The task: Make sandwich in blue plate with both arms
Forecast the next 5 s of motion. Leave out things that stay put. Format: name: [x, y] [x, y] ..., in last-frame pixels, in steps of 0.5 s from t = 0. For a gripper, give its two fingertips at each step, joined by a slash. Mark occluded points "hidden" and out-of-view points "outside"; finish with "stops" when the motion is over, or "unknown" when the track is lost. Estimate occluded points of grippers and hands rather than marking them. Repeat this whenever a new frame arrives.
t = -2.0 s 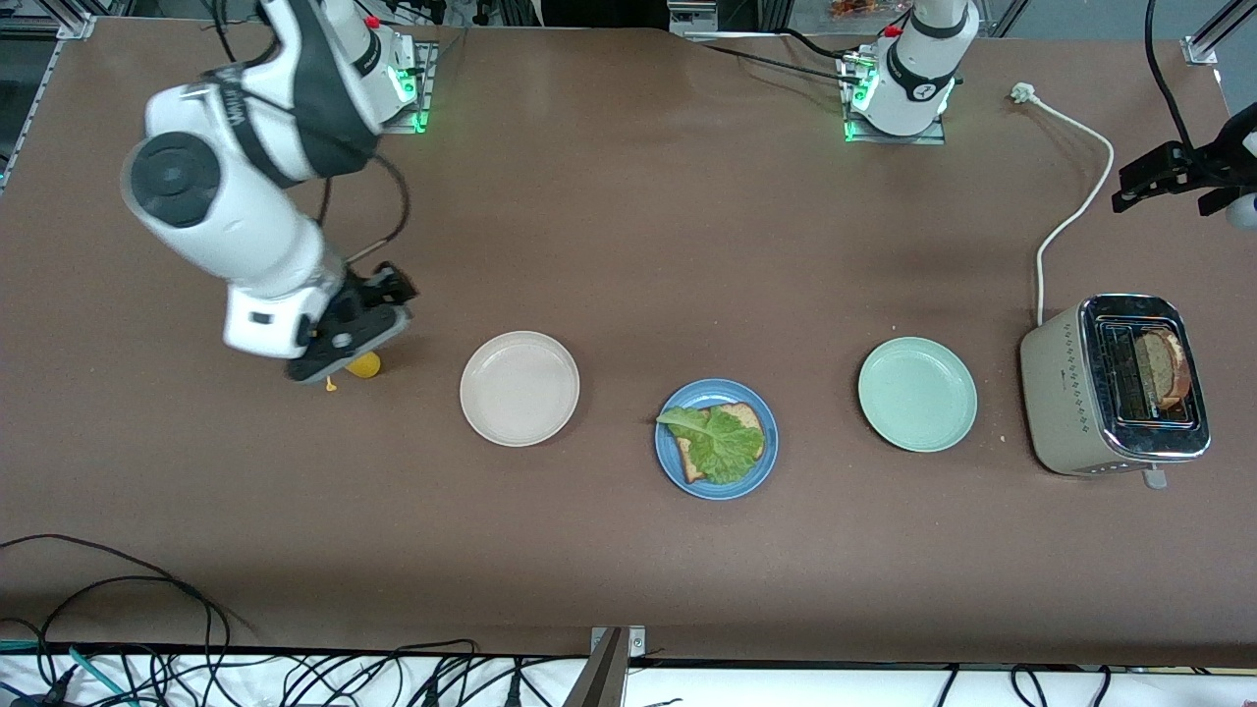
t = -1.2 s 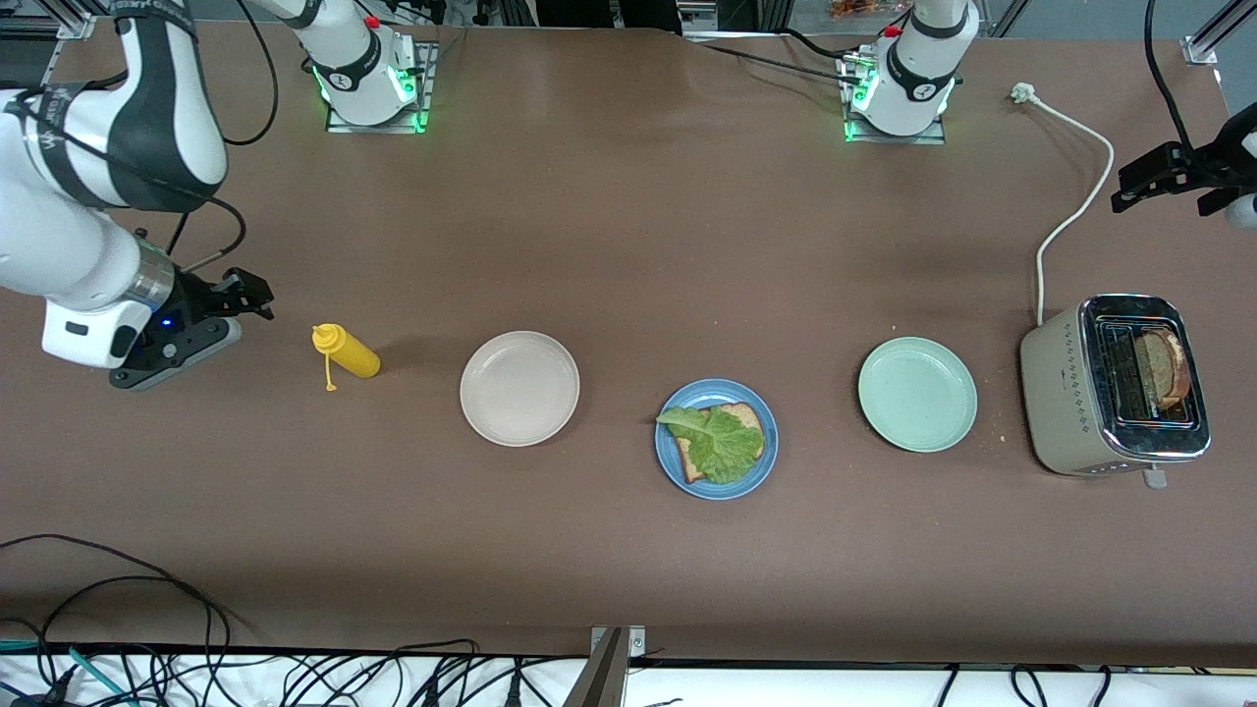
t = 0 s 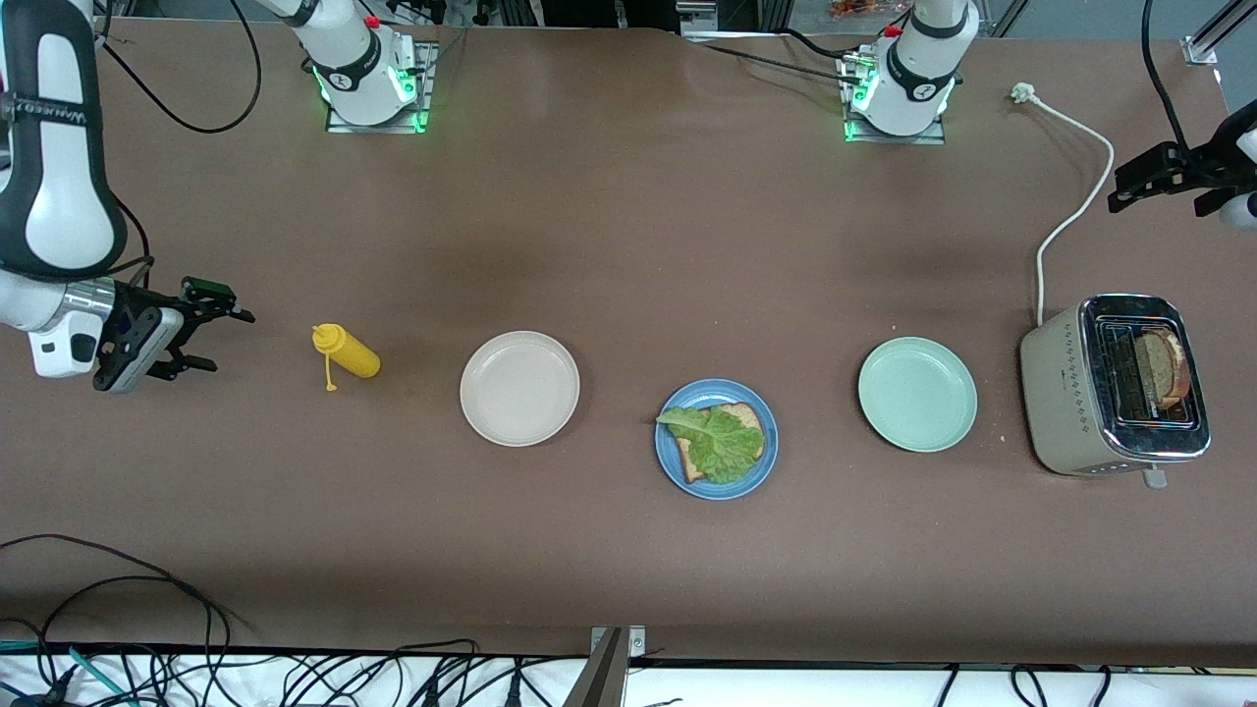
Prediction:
yellow mustard bottle: [348, 352] [348, 352] [348, 352] [349, 353] [359, 363] [368, 373] [390, 384] [433, 398] [487, 393] [550, 372] [570, 381]
robot's right gripper: [214, 363]/[250, 319] [278, 356]/[291, 305] [297, 354]/[302, 302] [328, 366]/[332, 315] [352, 376]/[356, 325] [378, 372]/[380, 347] [417, 400]/[417, 389] [458, 417]/[460, 409] [492, 405]/[495, 396] [552, 383]/[555, 375] [574, 398]/[576, 391]

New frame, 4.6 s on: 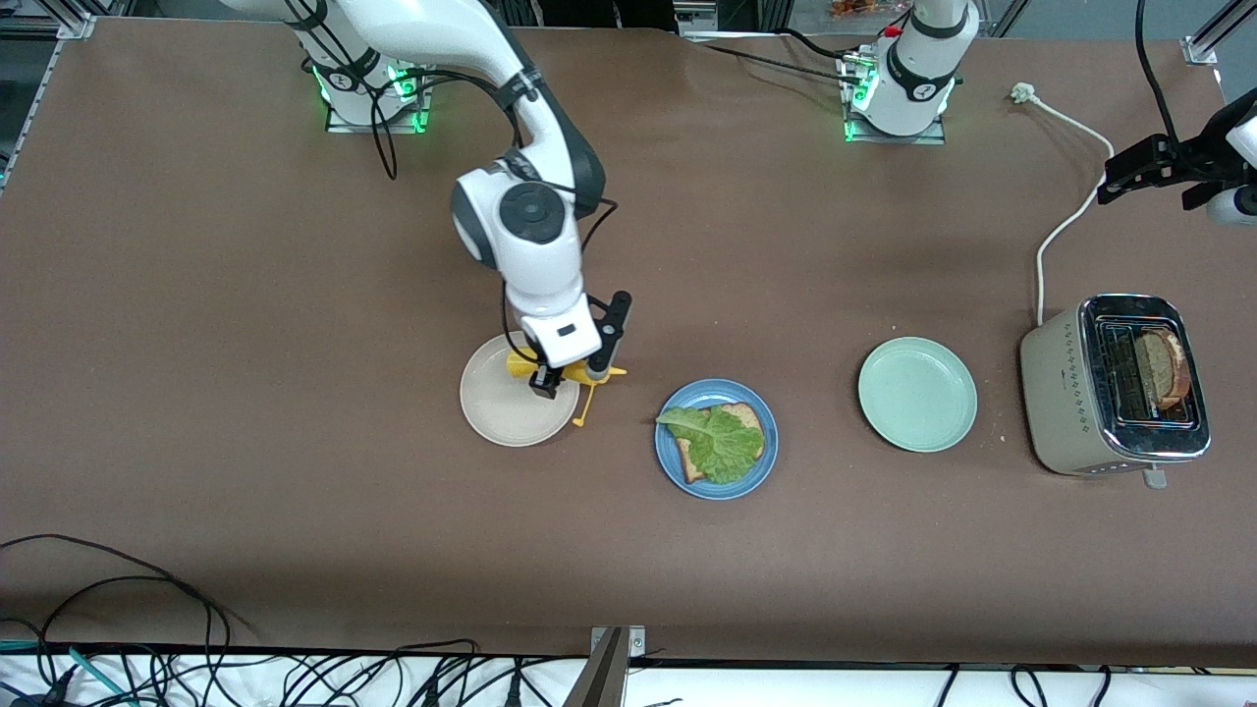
yellow mustard bottle: [560, 369] [572, 383] [585, 396] [577, 411] [568, 416] [571, 409] [577, 408] [549, 380] [452, 364] [365, 347] [317, 338]
robot's left gripper: [1102, 197]/[1181, 201] [1103, 197]/[1182, 202] [1103, 197]/[1182, 202] [1101, 197]/[1179, 203] [1100, 200]/[1178, 205] [1099, 208]/[1176, 213] [1102, 209]/[1179, 214] [1102, 211]/[1179, 215] [1122, 221]/[1195, 221] [1134, 260]/[1202, 257] [1167, 287]/[1236, 282]
robot's right gripper: [558, 382]/[560, 374] [575, 402]/[577, 396] [580, 414]/[580, 408] [569, 429]/[569, 423] [557, 434]/[557, 428] [560, 428]/[559, 422] [565, 428]/[565, 422] [542, 398]/[546, 391] [451, 376]/[457, 368] [368, 358]/[372, 349] [338, 349]/[339, 339]

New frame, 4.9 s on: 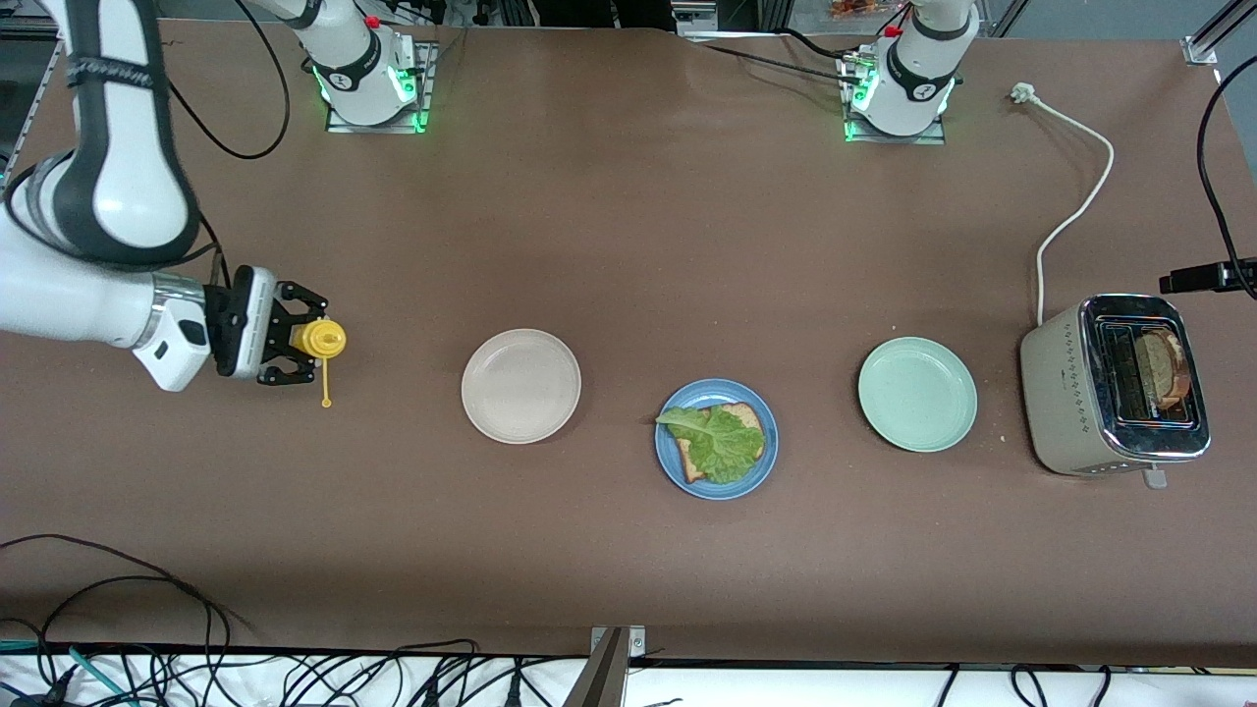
yellow mustard bottle: [316, 338] [320, 341] [325, 343] [330, 344] [333, 340] stops
toasted bread slice: [1161, 369] [1161, 369] [1161, 369] [1161, 369] [1164, 369] [1165, 369] [1176, 353] [1175, 325] [1175, 297] [1059, 299] [939, 331]
robot's left gripper: [1165, 284]/[1235, 278] [1182, 318]/[1255, 315] [1165, 347]/[1235, 346] [1151, 361]/[1213, 360] [1167, 361]/[1183, 361] [1169, 361]/[1178, 362] [1197, 332]/[1203, 332] [1216, 275]/[1224, 275] [1199, 273]/[1207, 273] [1098, 279]/[1104, 280] [973, 312]/[978, 312]
robot's right gripper: [340, 349]/[342, 340] [347, 353]/[347, 344] [356, 353]/[356, 345] [358, 344]/[358, 337] [360, 338]/[360, 331] [362, 338]/[361, 330] [369, 338]/[368, 331] [366, 354]/[360, 317] [342, 363]/[337, 315] [294, 368]/[287, 317] [250, 360]/[242, 304]

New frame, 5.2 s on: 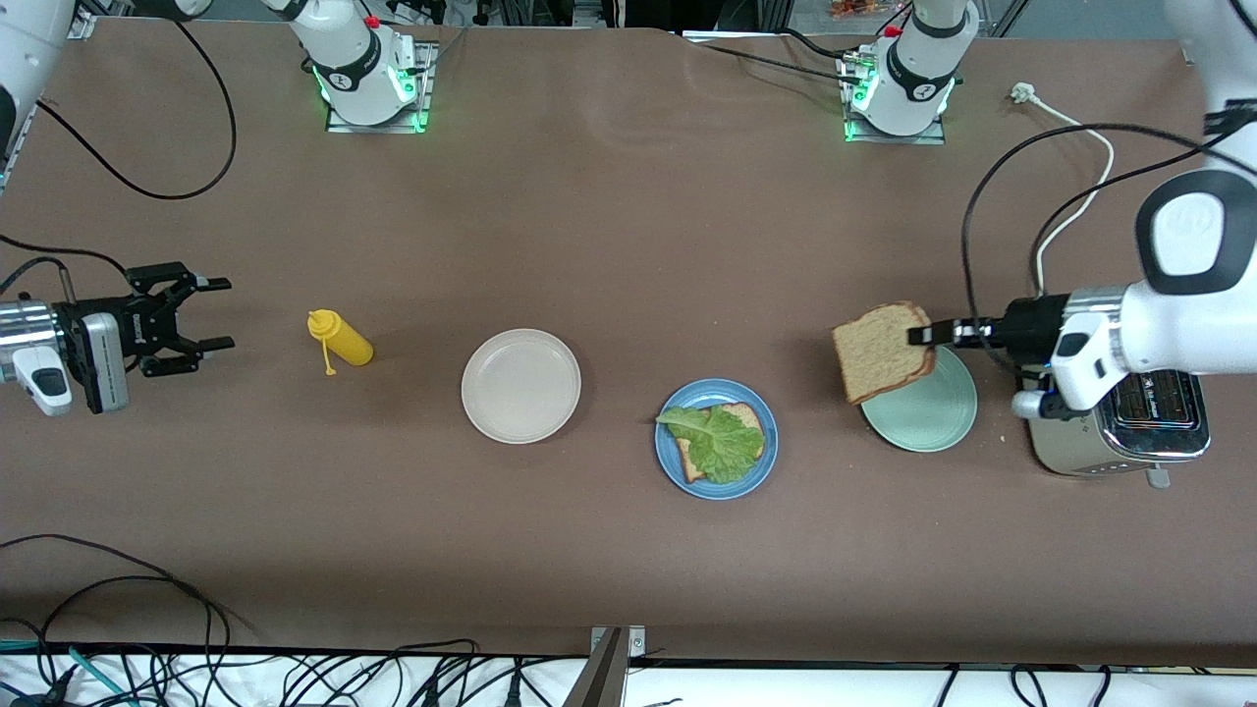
toasted bread slice: [884, 352] [786, 387] [717, 417] stops
robot's left gripper: [914, 334]/[917, 334] [806, 371]/[810, 370] [732, 401]/[735, 400] [723, 404]/[726, 403] [722, 415]/[737, 410] [742, 425]/[763, 423] [757, 432]/[779, 430] [811, 442]/[841, 441] [906, 385]/[949, 391] [986, 297]/[1047, 310] [1050, 248]/[1124, 258]
robot's right gripper: [235, 340]/[232, 286] [189, 299]/[220, 260] [150, 298]/[207, 267] [135, 303]/[201, 277] [140, 283]/[215, 266] [136, 280]/[214, 269] [157, 268]/[236, 264] stops

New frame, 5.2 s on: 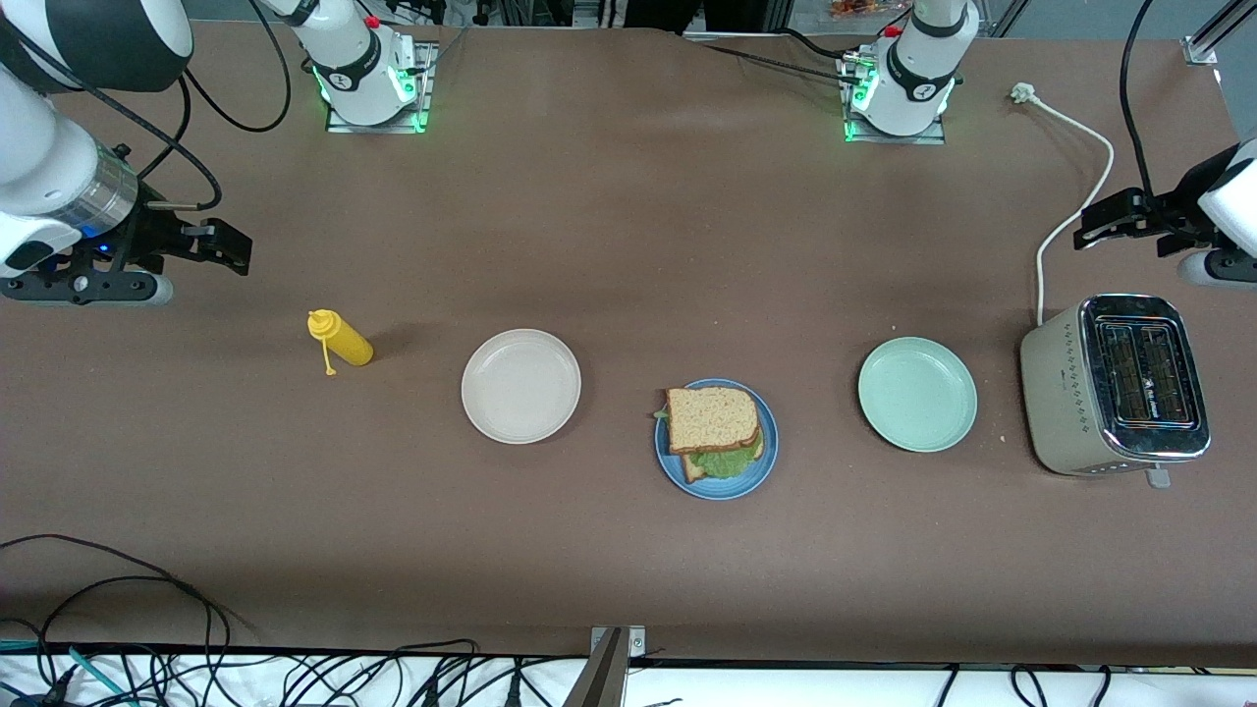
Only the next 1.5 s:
robot's left gripper: [1079, 241]/[1156, 248] [1096, 216]/[1176, 221] [1142, 222]/[1219, 220] [1091, 228]/[1172, 228]

